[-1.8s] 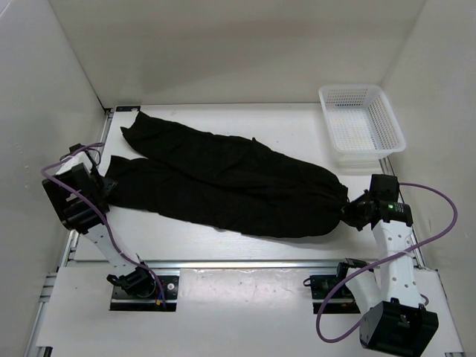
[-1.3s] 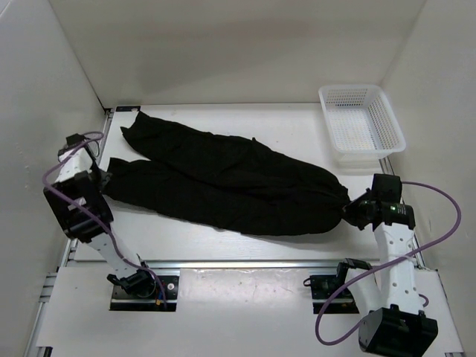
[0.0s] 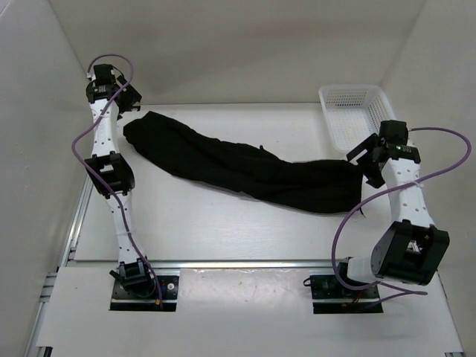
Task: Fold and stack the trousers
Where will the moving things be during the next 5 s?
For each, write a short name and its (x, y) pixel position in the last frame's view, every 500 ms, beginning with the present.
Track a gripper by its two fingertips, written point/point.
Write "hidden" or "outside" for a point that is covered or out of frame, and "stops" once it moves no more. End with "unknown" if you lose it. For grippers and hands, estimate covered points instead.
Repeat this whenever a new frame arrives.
black trousers: (242, 168) (242, 165) (242, 164) (242, 164) (237, 173) (237, 185) (238, 187) (238, 187) (237, 187) (240, 187) (251, 189)
robot's left gripper: (122, 116)/(137, 101) (122, 113)/(127, 110) (133, 158)/(149, 146) (146, 144)/(146, 144) (128, 154)/(128, 154) (112, 177)/(129, 163) (102, 164)/(118, 148) (116, 180)/(130, 165) (122, 178)/(128, 171) (114, 151)/(114, 151) (192, 166)/(202, 165)
robot's right gripper: (351, 161)/(368, 180) (342, 185)/(357, 203) (327, 201)/(339, 219) (332, 200)/(334, 203) (351, 199)/(351, 199) (350, 204)/(364, 226) (354, 180)/(370, 203) (348, 177)/(364, 198) stops

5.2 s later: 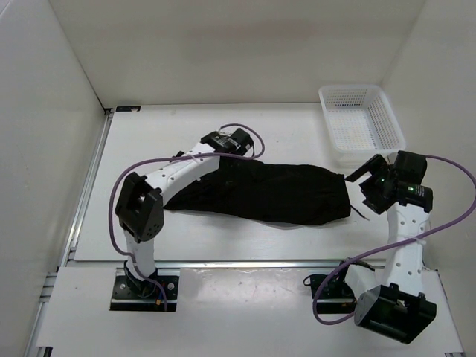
robot's left gripper: (201, 181)/(224, 183) (205, 172)/(229, 172) (193, 153)/(215, 146) (210, 156)/(210, 156) (217, 144)/(239, 141) (219, 166)/(243, 169) (218, 176)/(235, 178) (233, 169)/(233, 169) (245, 186)/(255, 190) (217, 146)/(232, 146) (167, 183)/(188, 178)

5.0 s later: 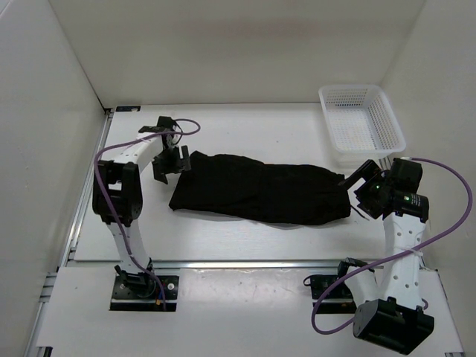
black trousers: (258, 190) (258, 190) (254, 189) (230, 183) (215, 178) (240, 192) (242, 193) (242, 193) (241, 189) (245, 182) (248, 185)
robot's left gripper: (167, 183)/(188, 178) (172, 188)/(191, 183) (185, 188)/(185, 188) (156, 144)/(156, 144) (189, 135)/(189, 135) (255, 170)/(277, 169) (236, 160)/(248, 159) (211, 162)/(224, 160) (210, 166)/(223, 164) (209, 163)/(226, 161) (228, 184)/(234, 184)
robot's right gripper: (341, 184)/(358, 203) (341, 184)/(358, 203) (341, 184)/(358, 203) (333, 186)/(350, 202) (325, 187)/(341, 199) (327, 187)/(344, 201) (312, 191)/(328, 200) (274, 196)/(292, 201) (272, 186)/(272, 186) (272, 166)/(277, 166) (294, 163)/(300, 163)

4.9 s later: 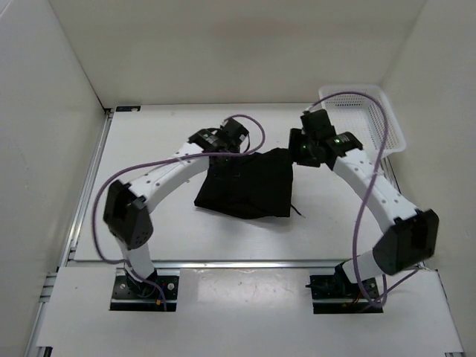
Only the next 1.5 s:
robot's left gripper: (226, 178)/(234, 179) (223, 210)/(226, 210) (208, 158)/(236, 156) (152, 156)/(181, 145)
robot's right gripper: (287, 160)/(302, 162) (277, 205)/(277, 205) (287, 166)/(314, 169) (333, 170)/(364, 178)

